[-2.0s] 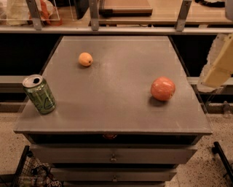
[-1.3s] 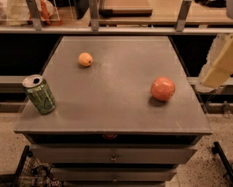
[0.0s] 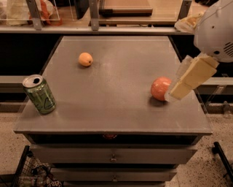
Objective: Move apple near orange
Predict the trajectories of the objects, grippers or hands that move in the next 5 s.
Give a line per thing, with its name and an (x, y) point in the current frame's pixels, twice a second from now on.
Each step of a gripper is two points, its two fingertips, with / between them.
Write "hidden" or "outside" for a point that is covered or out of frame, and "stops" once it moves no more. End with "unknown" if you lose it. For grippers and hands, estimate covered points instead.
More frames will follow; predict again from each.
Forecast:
red apple: (163, 89) (163, 89) (163, 89) (163, 89) (163, 89) (163, 89) (160, 94) (160, 89) (160, 77) (156, 74) (145, 62)
robot gripper: (169, 98)/(176, 25) (156, 100)/(164, 35) (149, 104)/(158, 46) (151, 109)/(161, 55) (151, 111)/(161, 63) (151, 112)/(160, 70) (150, 106)/(155, 81) (150, 100)/(154, 76) (150, 89)/(154, 65) (146, 85)/(150, 61) (136, 73)/(142, 50)

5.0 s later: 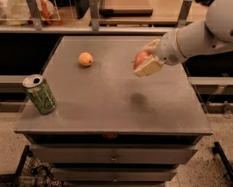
red apple: (145, 62) (132, 57) (119, 54) (110, 51) (103, 50) (99, 51) (98, 52) (97, 53) (98, 54) stops
robot gripper: (136, 73)/(142, 50) (124, 66)/(129, 45) (112, 62)/(118, 42) (102, 59)/(108, 40) (96, 57)/(102, 39) (91, 58)/(98, 39) (90, 59)/(96, 41) (90, 60)/(96, 41) (90, 61)/(96, 42) (90, 66)/(99, 37) (94, 68)/(102, 36)

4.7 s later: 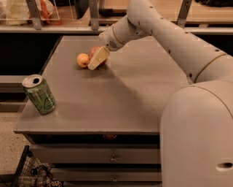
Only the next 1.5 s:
robot gripper: (91, 67)/(100, 35) (96, 69)/(103, 36) (101, 70)/(106, 37) (104, 71)/(108, 37)

